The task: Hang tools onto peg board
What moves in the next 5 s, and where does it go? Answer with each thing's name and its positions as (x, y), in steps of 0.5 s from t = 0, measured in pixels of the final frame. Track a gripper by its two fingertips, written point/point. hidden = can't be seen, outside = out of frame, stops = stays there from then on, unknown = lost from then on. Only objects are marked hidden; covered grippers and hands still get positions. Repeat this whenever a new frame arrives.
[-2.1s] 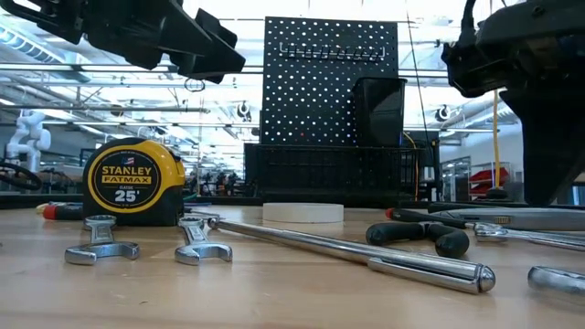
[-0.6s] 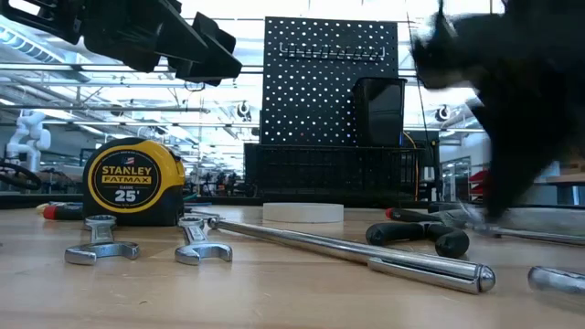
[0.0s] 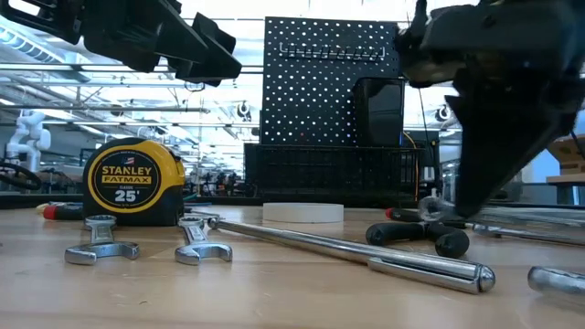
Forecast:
long silver combination wrench: (519, 218) (500, 222) (500, 225) (500, 229) (503, 230) (507, 229) (507, 229) (507, 229) (504, 229) (496, 169) (465, 126)
robot's left gripper: (239, 67)/(206, 54) (239, 67)/(206, 54) (239, 67)/(206, 54) (239, 67)/(206, 54) (239, 68)/(206, 54) (236, 74)/(202, 61) (236, 74)/(202, 62) (236, 75)/(202, 62) (235, 76)/(201, 63) (235, 77)/(201, 65) (238, 72)/(204, 60)
robot's right gripper: (456, 230)/(456, 230) (433, 238)/(433, 238) (438, 260)/(441, 258) (442, 265)/(445, 263) (441, 245)/(445, 242) (441, 239)/(448, 235) (470, 225)/(474, 224) (481, 246)/(485, 242) (495, 291)/(496, 289) (482, 201)/(483, 201) (375, 37)/(377, 38)

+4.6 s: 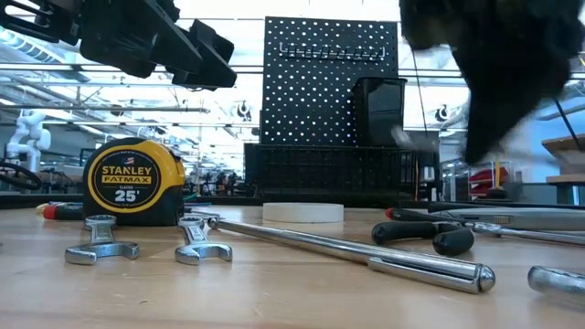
long silver combination wrench: (494, 154) (458, 119) (422, 84) (393, 56) (392, 54) (391, 53) (384, 54) (379, 55) hidden hidden hidden
robot's left gripper: (235, 77)/(200, 65) (240, 63)/(208, 52) outside outside outside outside (230, 1)/outside (229, 1)/outside (229, 1)/outside (229, 1)/outside (227, 8)/outside
robot's right gripper: (458, 169)/(460, 170) (377, 27)/(379, 28) (385, 37)/(387, 37) (382, 55)/(384, 56) (380, 60)/(381, 61) (385, 51)/(387, 52) (372, 57)/(374, 57) (368, 50)/(370, 51) (376, 59)/(378, 60) (373, 72)/(381, 75) (371, 53)/(381, 59)

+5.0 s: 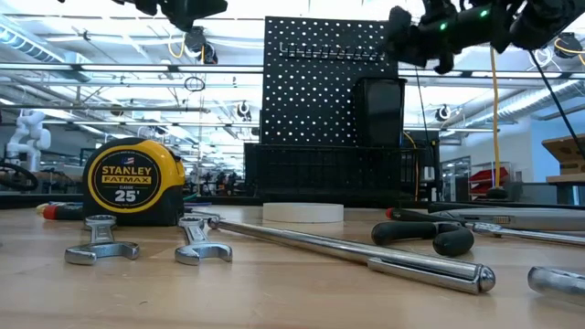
large silver combination wrench: (101, 239) (101, 239) (101, 239) (101, 239) (101, 239) (101, 239) (100, 239) (99, 239) (94, 233) (80, 228) (80, 242)
robot's left gripper: (227, 8)/outside (227, 8)/outside (219, 54)/(189, 33) (172, 105)/(135, 90) (122, 169)/(120, 169) (117, 214)/(116, 214) (119, 219)/(119, 219) (94, 233)/(94, 233) (88, 239)/(88, 239) stops
robot's right gripper: (371, 53)/(381, 59) (379, 54)/(377, 78) (425, 45)/(412, 84) (343, 38)/(337, 70) (312, 50)/(312, 68) (309, 68)/(310, 80) (242, 83)/(245, 95) (218, 113)/(223, 122) (215, 107)/(220, 117) (187, 131)/(197, 148) (155, 191)/(185, 220)

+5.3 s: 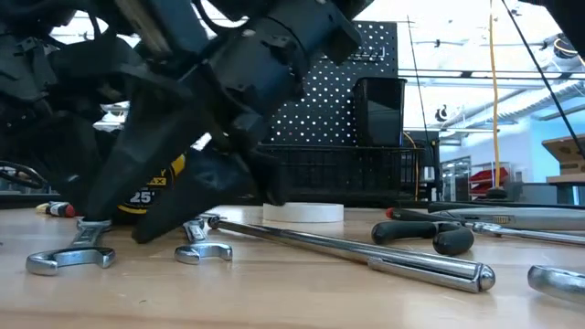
large silver combination wrench: (80, 247) (66, 224) (60, 249) (50, 224) (46, 226) (40, 229) (28, 241) (27, 242) (27, 242) (27, 241) (23, 234)
small silver combination wrench: (199, 240) (199, 240) (199, 240) (199, 240) (199, 240) (199, 240) (199, 240) (222, 238) stops
yellow and black tape measure: (143, 182) (152, 182) (157, 182) stops
robot's left gripper: (100, 246)/(100, 246) (115, 233)/(115, 233) (117, 214)/(116, 214) (111, 230)/(110, 230) (105, 238)/(105, 238) (92, 241)/(91, 241) (100, 228)/(100, 228) (115, 160)/(114, 160) (74, 190)/(73, 190) (67, 215)/(67, 215) (67, 240)/(66, 240)
robot's right gripper: (98, 233)/(136, 251) (106, 222)/(142, 232) (83, 208)/(122, 220) (78, 205)/(117, 217) (90, 225)/(118, 234) (131, 253)/(105, 231) (154, 254)/(123, 228) (213, 229)/(177, 210) (234, 234)/(199, 220) (214, 228)/(182, 213) (202, 225)/(171, 210)

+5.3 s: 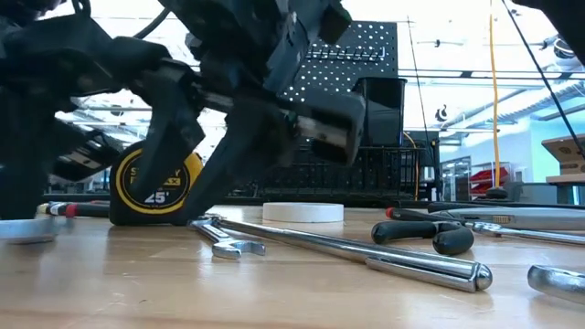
large silver combination wrench: (20, 230) (15, 236) (26, 234) (53, 228) (82, 222) (96, 220) (142, 218) (129, 218) (117, 218) stops
yellow and black tape measure: (157, 182) (163, 182) (168, 181) (177, 181) (187, 180) stops
robot's left gripper: (32, 248)/(31, 248) (24, 251)/(23, 251) (64, 243)/(64, 243) (126, 235)/(126, 235) (159, 221)/(159, 221) (159, 223)/(159, 223) (130, 237)/(130, 237) (129, 238)/(129, 238) (136, 237)/(136, 237) (134, 238)/(134, 238) (140, 236)/(140, 236)
robot's right gripper: (170, 229)/(129, 208) (187, 244)/(150, 221) (327, 172)/(314, 172) (453, 194)/(453, 194) (494, 191)/(493, 193) (452, 187)/(450, 197) (291, 89)/(269, 91) (195, 193)/(165, 162) (162, 227)/(132, 187) (144, 231)/(113, 189) (123, 255)/(93, 210)

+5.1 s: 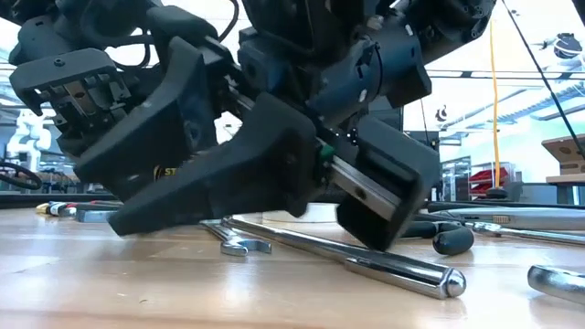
large silver combination wrench: (113, 218) (111, 219) (106, 220) (110, 220) (141, 219) (174, 218) (210, 218) (245, 218) (245, 218) (251, 219) (260, 221)
small silver combination wrench: (231, 236) (231, 236) (231, 236) (231, 236) (236, 235) (245, 235) (262, 234) (279, 234) (279, 234) (285, 234) (292, 234)
yellow and black tape measure: (187, 181) (200, 182) (209, 183) (211, 183) (219, 183) stops
chrome telescoping rod with clip: (336, 251) (336, 251) (336, 251) (336, 251) (350, 252) (361, 252) (369, 248) (377, 244) (377, 244) (379, 244) (382, 245)
robot's left gripper: (142, 236)/(142, 236) (158, 227)/(158, 227) (170, 246)/(170, 246) (172, 244)/(172, 244) (213, 219)/(213, 219) (193, 240)/(193, 240) (195, 241)/(195, 241) (188, 244)/(188, 243) (187, 244)/(187, 244) (187, 243)/(187, 243) (201, 224)/(201, 223)
robot's right gripper: (115, 243)/(88, 199) (112, 246)/(90, 205) (106, 231)/(92, 204) (189, 176)/(180, 165) (239, 51)/(246, 65) (140, 113)/(147, 121) (198, 248)/(198, 248) (249, 135)/(251, 137) (222, 179)/(257, 198) (247, 267)/(278, 268) (286, 271)/(290, 271)

